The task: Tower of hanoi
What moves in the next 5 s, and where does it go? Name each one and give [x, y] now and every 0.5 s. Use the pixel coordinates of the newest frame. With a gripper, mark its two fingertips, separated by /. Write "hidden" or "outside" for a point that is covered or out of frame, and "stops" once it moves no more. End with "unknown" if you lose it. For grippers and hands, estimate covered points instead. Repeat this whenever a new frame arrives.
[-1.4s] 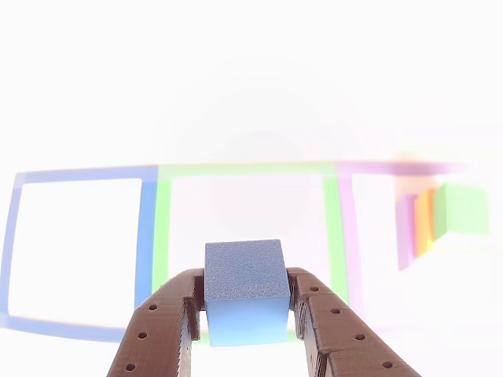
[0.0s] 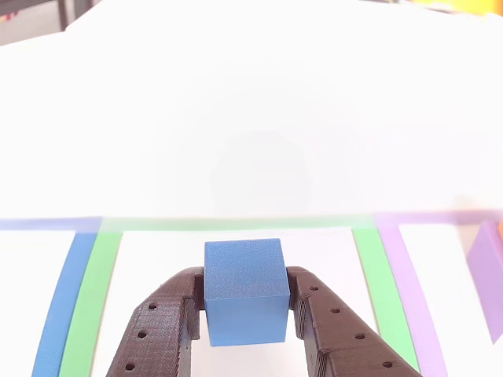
small blue cube: [246, 291] [245, 289] [240, 282] [217, 258] [194, 233] [151, 219] [77, 222] [42, 308] hidden hidden hidden
green cube: hidden hidden hidden hidden hidden [293, 159] [196, 125] [186, 195] [158, 240] [146, 271] [156, 280]
robot gripper: [201, 271]/[289, 270] [175, 271]/[289, 270] [160, 271]/[289, 270] [194, 272]/[288, 271] [229, 273]/[287, 271] [231, 273]/[287, 272] [187, 272]/[287, 272] [68, 281]/[287, 271] [43, 287]/[287, 271] [33, 289]/[287, 271] [43, 286]/[287, 271]

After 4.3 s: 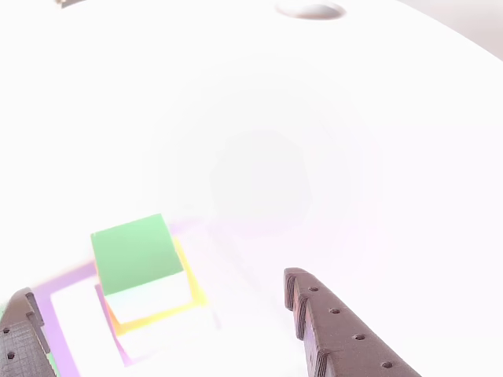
small blue cube: hidden hidden hidden hidden hidden hidden hidden hidden [257, 225] [353, 243] [428, 273]
green cube: [141, 267] [152, 276] [163, 285] [174, 295] [200, 296] [219, 295] [225, 290] [231, 285] stops
robot gripper: [28, 290]/[287, 271] [39, 287]/[287, 271] [50, 285]/[287, 271] [61, 282]/[287, 271] [115, 276]/[287, 270] [151, 272]/[287, 270] [159, 272]/[289, 271] [167, 272]/[290, 272] stops

